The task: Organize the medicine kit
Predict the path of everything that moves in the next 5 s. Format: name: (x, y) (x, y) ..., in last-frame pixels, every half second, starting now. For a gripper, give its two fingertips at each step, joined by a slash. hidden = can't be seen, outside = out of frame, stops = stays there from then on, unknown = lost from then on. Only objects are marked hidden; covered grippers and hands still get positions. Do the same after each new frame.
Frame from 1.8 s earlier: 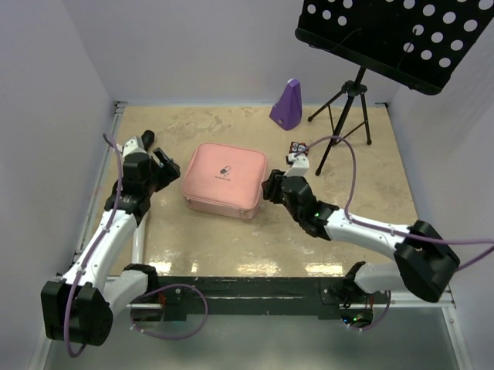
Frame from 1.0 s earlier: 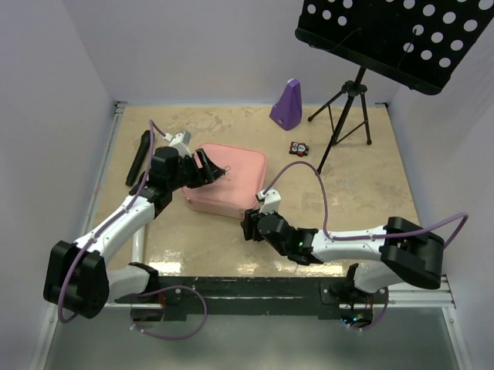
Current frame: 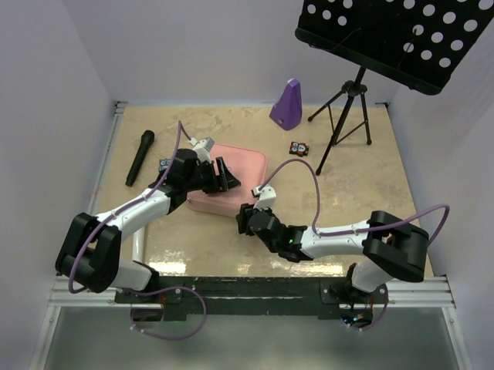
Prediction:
robot's left gripper: (228, 185)/(240, 183) (228, 185)/(240, 183) (227, 184)/(240, 183) (227, 184)/(240, 183) (226, 184)/(239, 183) (200, 186)/(219, 180) (190, 216)/(204, 202) (194, 207)/(203, 193) (190, 205)/(197, 193) (192, 196)/(194, 192) (194, 193)/(196, 189)
robot's right gripper: (237, 216)/(249, 213) (239, 214)/(248, 212) (240, 212)/(245, 211) (241, 211)/(242, 211) (244, 212)/(244, 212) (246, 212)/(246, 212) (246, 212)/(247, 212) (246, 212)/(246, 212) (246, 213)/(247, 213) (248, 214)/(248, 214) (253, 217)/(253, 217)

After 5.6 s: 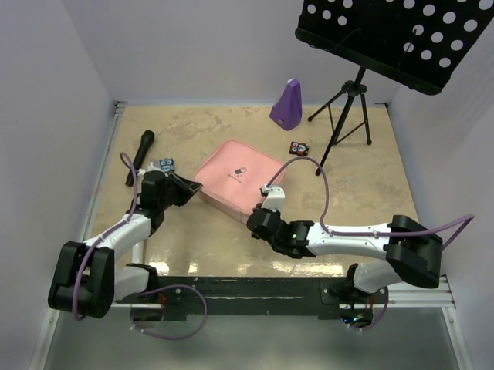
pink zippered medicine case: (240, 180) (245, 181) (249, 181) (251, 181) (252, 181) (252, 181) (253, 181) (255, 180) (255, 177) (255, 171) (255, 170)
robot's left gripper: (196, 187)/(198, 184) (202, 178)/(204, 175) (204, 171)/(206, 169) (178, 165)/(189, 151) (203, 196)/(217, 182) (200, 189)/(214, 175) (206, 175)/(214, 169) (211, 169)/(211, 169) (208, 162)/(208, 162) (211, 157)/(211, 157) (210, 156)/(210, 156)
robot's right gripper: (254, 221)/(254, 221) (254, 221)/(254, 221) (254, 221)/(254, 221) (258, 224)/(258, 224) (256, 223)/(256, 223) (256, 223)/(256, 223) (256, 223)/(256, 223) (255, 223)/(255, 223) (252, 221)/(252, 221) (256, 213)/(256, 213) (258, 211)/(258, 211)

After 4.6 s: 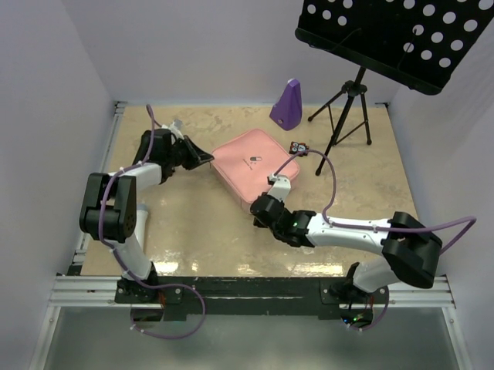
pink zippered medicine case: (255, 170) (255, 170) (255, 172) (255, 172) (255, 172) (258, 171) (260, 172) (258, 172) (252, 174) (244, 175) (234, 176)
robot's left gripper: (210, 157)/(210, 157) (210, 156)/(210, 156) (180, 154)/(190, 143) (221, 195)/(236, 184) (239, 209)/(255, 198) (251, 205)/(258, 199) (253, 202)/(253, 201) (242, 200)/(242, 200) (235, 201)/(235, 201) (223, 202)/(223, 201) (209, 203)/(210, 203)

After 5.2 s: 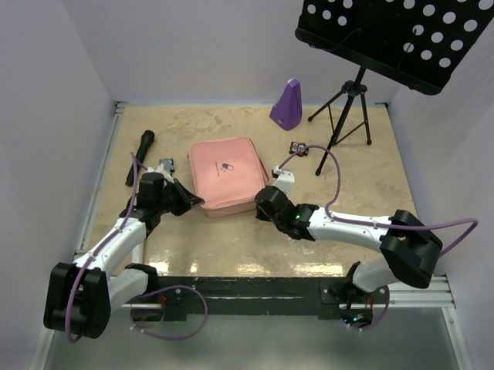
pink zippered medicine case: (228, 177) (227, 177) (235, 180) (235, 180) (237, 178) (241, 174) (243, 173) (246, 172) (248, 171) (242, 171) (233, 172)
robot's left gripper: (199, 201)/(200, 200) (190, 199)/(195, 196) (184, 185)/(197, 176) (220, 215)/(234, 205) (228, 213)/(242, 201) (214, 201)/(225, 188) (218, 200)/(230, 187) (234, 202)/(243, 194) (235, 195)/(235, 195) (225, 194)/(226, 194) (214, 196)/(214, 195)
robot's right gripper: (260, 206)/(260, 206) (259, 206)/(259, 207) (268, 207)/(268, 207) (268, 207)/(268, 207) (268, 207)/(268, 207) (260, 212)/(260, 212) (260, 211)/(260, 211) (260, 211)/(260, 211) (258, 212)/(258, 212) (252, 211)/(252, 211) (247, 211)/(247, 211)

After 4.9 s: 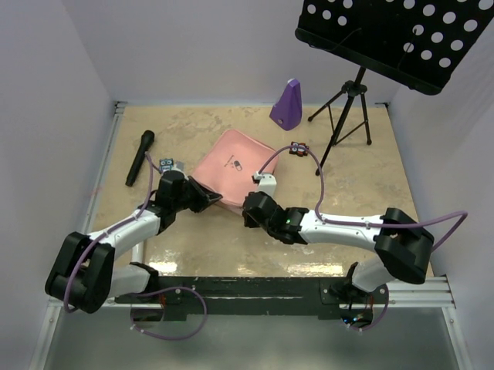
pink zippered medicine case: (235, 172) (229, 172) (225, 171) (221, 170) (224, 170) (226, 170) (227, 169) (230, 168) stops
robot's left gripper: (217, 196)/(217, 196) (210, 196)/(210, 195) (200, 192)/(200, 192) (199, 191)/(199, 191) (195, 192)/(205, 183) (211, 199)/(221, 192) (212, 196)/(222, 188) stops
robot's right gripper: (247, 212)/(247, 212) (246, 211)/(246, 211) (269, 212)/(269, 212) (260, 208)/(268, 208) (239, 214)/(257, 209) (231, 216)/(250, 210) (234, 213)/(251, 209) (239, 203)/(251, 200) (243, 200)/(252, 197) (244, 198)/(247, 197) (244, 199)/(244, 199)

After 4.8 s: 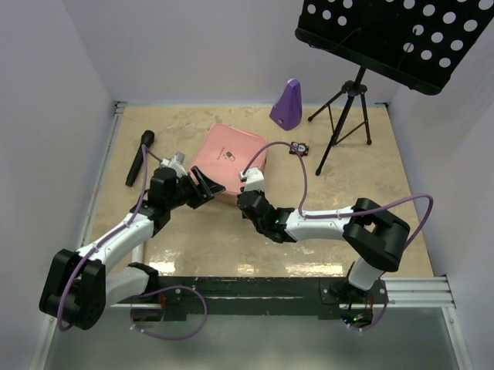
pink zippered medicine case: (230, 165) (228, 166) (226, 170) (228, 172) (228, 173) (228, 174) stops
robot's left gripper: (214, 196)/(224, 188) (223, 205)/(233, 197) (219, 205)/(228, 197) (223, 204)/(223, 204) (219, 206)/(220, 206) (217, 205)/(217, 205) (213, 206)/(213, 206) (210, 207)/(210, 207) (205, 204)/(205, 204) (197, 201)/(197, 200) (182, 183)/(195, 176)
robot's right gripper: (245, 198)/(245, 198) (238, 202)/(238, 202) (230, 209)/(230, 209) (231, 212)/(231, 212) (232, 213)/(232, 213) (236, 209)/(236, 209) (243, 203)/(244, 203) (256, 198)/(256, 198) (253, 202)/(253, 202) (264, 196)/(265, 196) (261, 188)/(280, 188)

